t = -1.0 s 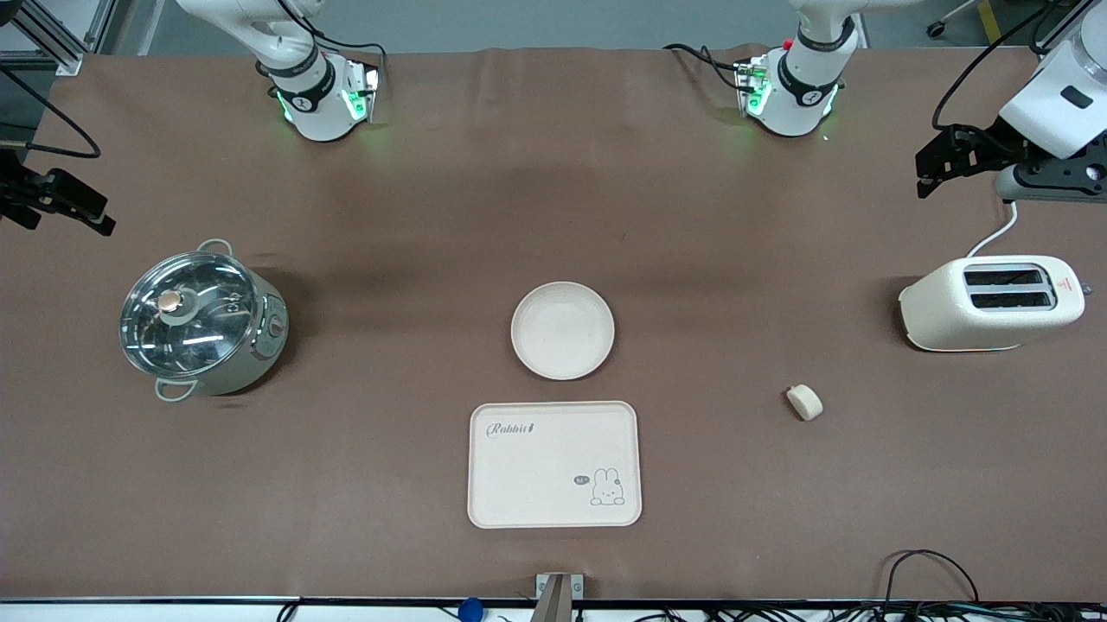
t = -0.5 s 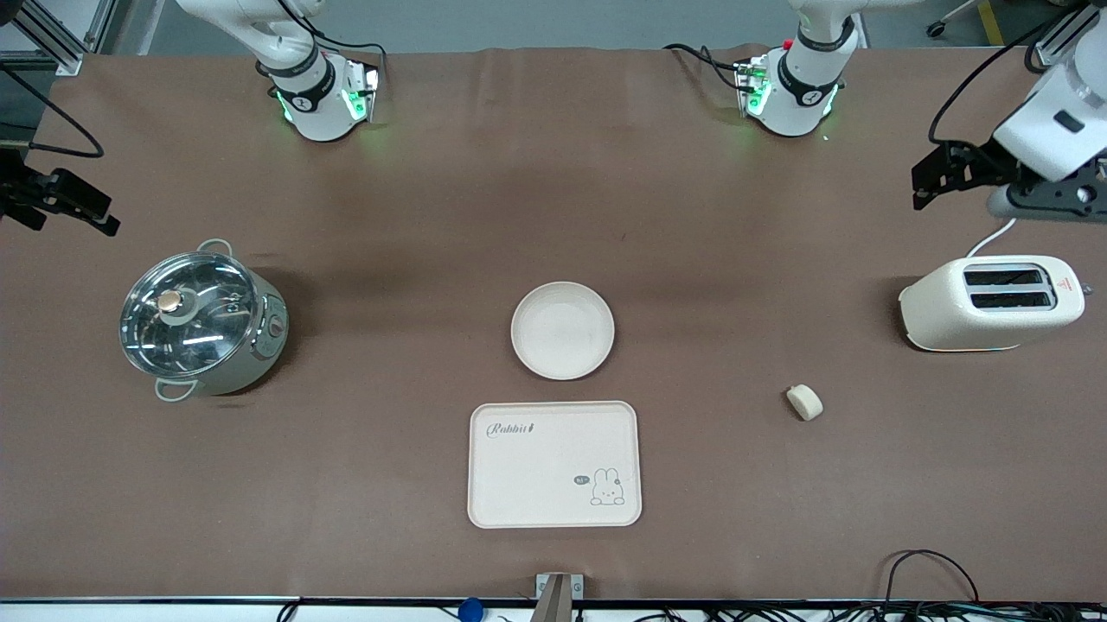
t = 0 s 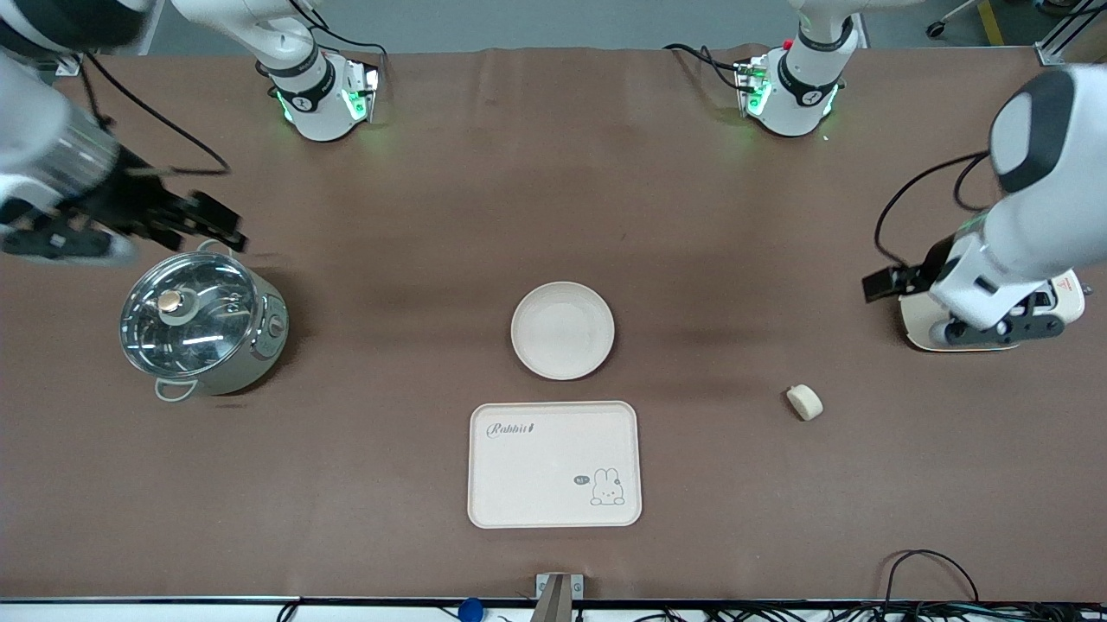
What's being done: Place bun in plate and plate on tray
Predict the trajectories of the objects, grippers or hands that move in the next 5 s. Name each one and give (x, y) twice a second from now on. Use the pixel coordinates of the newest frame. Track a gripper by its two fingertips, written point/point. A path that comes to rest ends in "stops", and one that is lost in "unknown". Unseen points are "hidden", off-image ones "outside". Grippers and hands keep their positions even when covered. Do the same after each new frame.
small white bun: (804, 403) (804, 403) (804, 403) (803, 402) (737, 381) (631, 347) (580, 338) (569, 332) (577, 333) (581, 347) (580, 413)
round cream plate: (562, 330) (562, 330) (562, 330) (562, 330) (562, 330) (562, 330) (562, 330) (562, 330) (562, 333) (561, 344) (549, 396)
robot's left gripper: (870, 295)/(932, 290) (821, 369)/(869, 354) (794, 403)/(834, 387) (794, 407)/(813, 400) (736, 389)/(751, 381) (634, 350)/(649, 339) (576, 335)/(589, 324) (559, 348)/(589, 324) (647, 388)/(688, 360) (780, 369)/(835, 351) (907, 279)/(981, 278)
robot's right gripper: (183, 246)/(242, 247) (383, 340)/(433, 345) (487, 328)/(533, 329) (490, 337)/(534, 337) (492, 335)/(533, 335) (499, 336)/(525, 336) (501, 336)/(525, 336) (505, 337)/(522, 337) (511, 337)/(519, 337) (514, 344)/(516, 345) (490, 392)/(492, 392)

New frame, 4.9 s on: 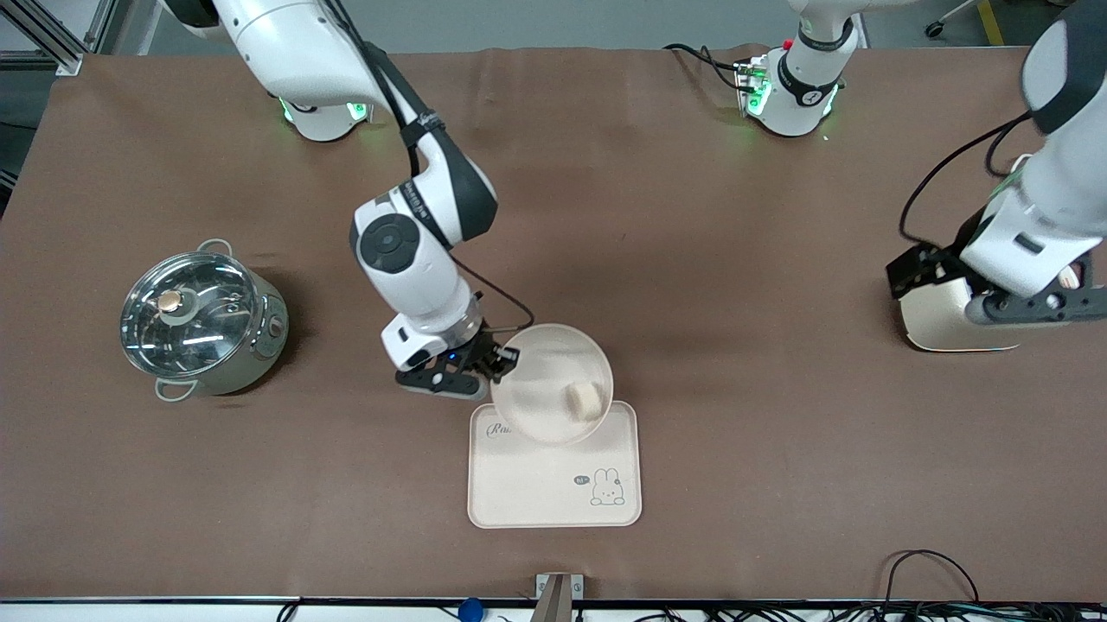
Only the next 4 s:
small white bun: (585, 399) (556, 494) (568, 492) (572, 488) (581, 487) stops
round cream plate: (552, 384) (532, 472) (545, 470) (550, 467) stops
robot's left gripper: (898, 291)/(970, 287) (908, 222)/(985, 223) (900, 206)/(974, 208) (900, 207)/(974, 209) (902, 211)/(977, 212) (903, 211)/(978, 213) (899, 210)/(973, 213) stops
robot's right gripper: (494, 381)/(497, 381) (483, 448)/(485, 449) (500, 448)/(501, 449) (503, 445)/(505, 446) (503, 445)/(516, 451) (448, 443)/(479, 461) (357, 426)/(399, 447) (222, 340)/(274, 354) (93, 269)/(152, 277)

